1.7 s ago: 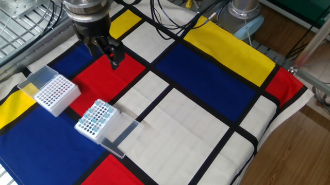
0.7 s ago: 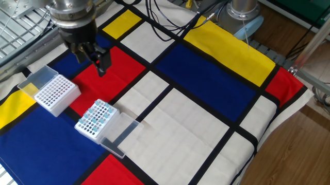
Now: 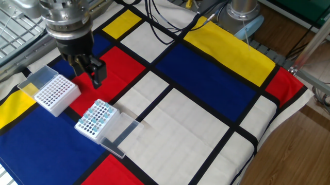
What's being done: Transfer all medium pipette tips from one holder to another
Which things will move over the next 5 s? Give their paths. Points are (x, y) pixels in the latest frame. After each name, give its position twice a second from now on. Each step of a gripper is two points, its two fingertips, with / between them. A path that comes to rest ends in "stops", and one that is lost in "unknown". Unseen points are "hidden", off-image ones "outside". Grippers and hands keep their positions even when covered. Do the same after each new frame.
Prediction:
black robot gripper: (78, 75)/(96, 88) (78, 76)/(95, 89) (78, 76)/(95, 89) (79, 75)/(95, 88) (80, 75)/(96, 88) (83, 75)/(98, 87) (83, 75)/(98, 87) (80, 76)/(94, 88) (80, 75)/(94, 87) (82, 79)/(96, 91) (83, 89)/(97, 100)

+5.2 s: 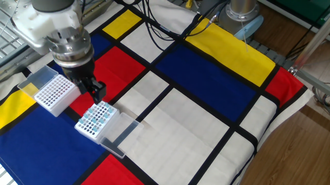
black robot gripper: (84, 94)/(97, 104) (84, 99)/(97, 108) (85, 101)/(97, 110) (87, 101)/(100, 110) (88, 99)/(101, 108) (89, 97)/(101, 106) (90, 96)/(102, 104) (91, 96)/(102, 104) (91, 97)/(103, 104) (92, 98)/(103, 105) (90, 96)/(101, 103)

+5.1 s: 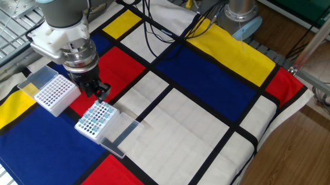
black robot gripper: (89, 96)/(100, 103) (90, 97)/(100, 104) (92, 99)/(101, 105) (93, 99)/(100, 105) (94, 100)/(100, 104) (95, 100)/(100, 104) (95, 101)/(99, 104) (96, 101)/(98, 104) (96, 101)/(98, 103) (95, 99)/(97, 102) (93, 97)/(96, 99)

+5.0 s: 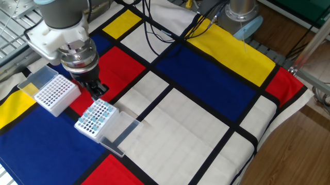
light blue pipette tip: (96, 101) (94, 95) (91, 91) (87, 88) (90, 90) (85, 88) (74, 82) (66, 77) (57, 71) (48, 66) (49, 66)
black robot gripper: (93, 97)/(96, 99) (91, 91)/(94, 94) (88, 87)/(91, 89) (85, 85)/(88, 87) (88, 87)/(91, 89) (83, 84)/(86, 86) (72, 79)/(75, 81) (65, 73)/(68, 75) (55, 66)/(58, 68) (45, 60)/(48, 61) (47, 60)/(50, 62)

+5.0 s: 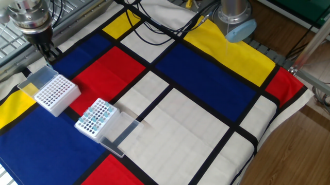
light blue pipette tip: (49, 66) (52, 66) (53, 67) (53, 69) (54, 70) (54, 71) (55, 72) (55, 73) stops
black robot gripper: (47, 60)/(50, 62) (49, 61)/(52, 62) (50, 62)/(53, 64) (51, 64)/(54, 65) (52, 65)/(55, 67) (52, 66)/(55, 68) stops

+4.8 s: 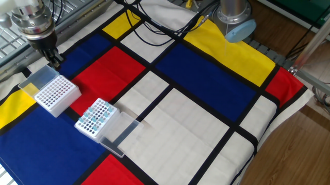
light blue pipette tip: (57, 72) (59, 76) (61, 79) (61, 79) hidden (61, 79) stops
black robot gripper: (54, 68)/(57, 69) (53, 68)/(57, 70) (52, 68)/(57, 70) (52, 69)/(57, 71) (56, 75)/(61, 78) (63, 81)/(66, 84) (68, 85)/(71, 87) (70, 87)/(73, 89) (71, 88)/(74, 90) (71, 87)/(73, 89) (70, 86)/(72, 88)

